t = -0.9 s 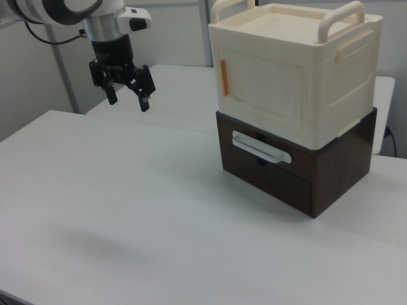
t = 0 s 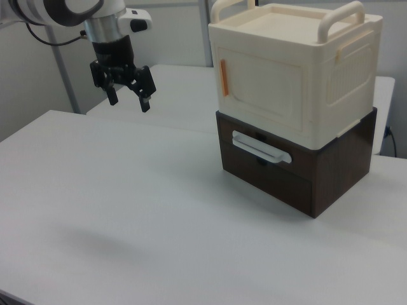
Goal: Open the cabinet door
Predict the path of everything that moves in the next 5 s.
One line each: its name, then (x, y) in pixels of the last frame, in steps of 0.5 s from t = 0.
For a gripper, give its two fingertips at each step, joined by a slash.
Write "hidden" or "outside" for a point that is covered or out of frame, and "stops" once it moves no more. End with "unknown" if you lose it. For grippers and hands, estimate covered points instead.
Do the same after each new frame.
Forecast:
gripper: (146, 110)/(117, 104) (146, 110)/(117, 104) (151, 108)/(122, 102) (161, 106)/(133, 101) (170, 93)/(154, 90) (189, 77)/(174, 72) (209, 75)/(197, 70) (220, 71)/(208, 65) (228, 73)/(216, 68) (225, 71)/(221, 69) (225, 71)/(221, 70)

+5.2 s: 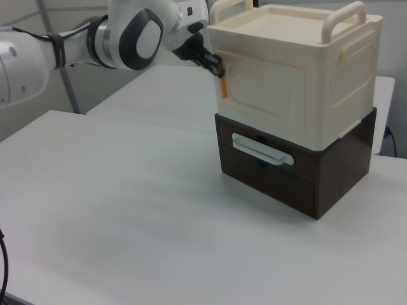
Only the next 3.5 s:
cream cabinet door with orange handle: (260, 90) (255, 95) (249, 100) (247, 107) (253, 116) (259, 125) (262, 127) (265, 128)
gripper: (222, 75)/(218, 73) (213, 82)/(209, 80) (202, 92)/(198, 90) (197, 116)/(190, 113) (213, 144)/(193, 137) (221, 130)/(181, 120) (155, 92)/(125, 84) (135, 107)/(108, 99)

